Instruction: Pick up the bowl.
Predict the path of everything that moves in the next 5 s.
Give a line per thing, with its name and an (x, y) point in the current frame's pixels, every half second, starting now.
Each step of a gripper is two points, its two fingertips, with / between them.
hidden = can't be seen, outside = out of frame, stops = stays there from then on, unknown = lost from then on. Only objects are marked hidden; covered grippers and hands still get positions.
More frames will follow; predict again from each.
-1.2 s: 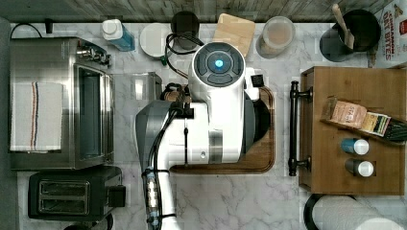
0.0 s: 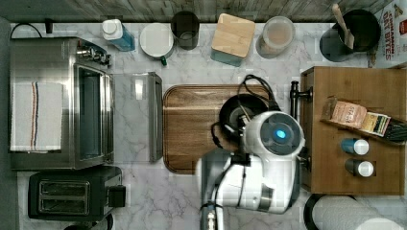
black bowl: (245, 118) (245, 118) (245, 118) (245, 118) (245, 118) (244, 120) (222, 128) (203, 109) (192, 96) (195, 94) (197, 91)
gripper: (259, 150)/(249, 128) (284, 149)/(273, 123) (272, 156)/(261, 134) (272, 155)/(261, 133) (268, 149)/(262, 135) (265, 142)/(263, 138) (250, 145)/(246, 141) (236, 122)/(231, 119) (229, 107)/(223, 105) (233, 105)/(227, 102) (234, 105)/(228, 103)

